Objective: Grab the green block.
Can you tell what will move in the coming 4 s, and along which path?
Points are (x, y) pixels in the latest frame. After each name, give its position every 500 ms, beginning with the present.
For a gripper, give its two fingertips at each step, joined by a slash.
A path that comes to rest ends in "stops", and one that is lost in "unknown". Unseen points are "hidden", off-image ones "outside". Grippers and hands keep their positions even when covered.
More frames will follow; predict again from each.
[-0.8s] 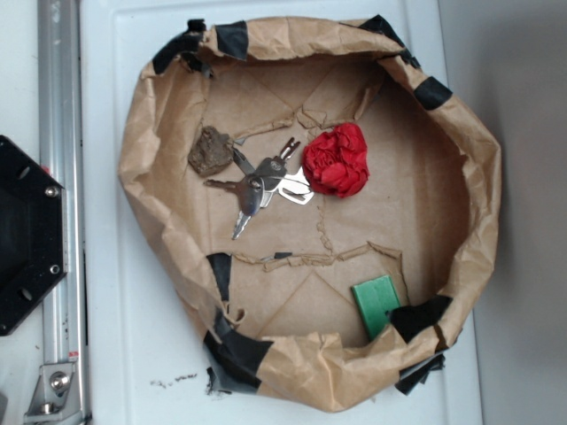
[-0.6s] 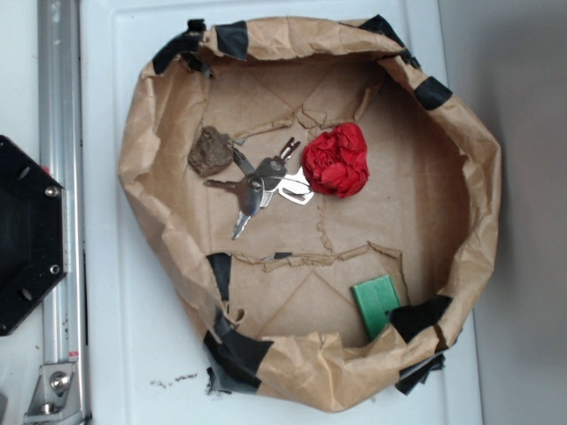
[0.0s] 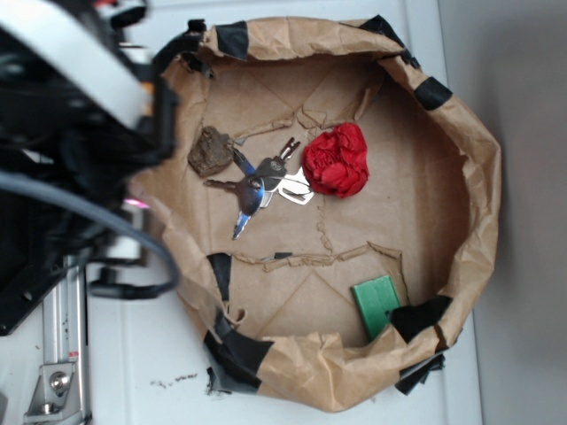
green block: (378, 307) (378, 307) (378, 307) (378, 307) (378, 307) (381, 321) hidden hidden hidden
robot gripper: (115, 199)/(142, 111) (222, 221)/(264, 136) (267, 238)/(314, 156) (289, 253)/(338, 177) (315, 288)/(368, 221) (344, 327)/(401, 267) (347, 345)/(399, 296) (352, 342)/(393, 308) (348, 275)/(380, 251)

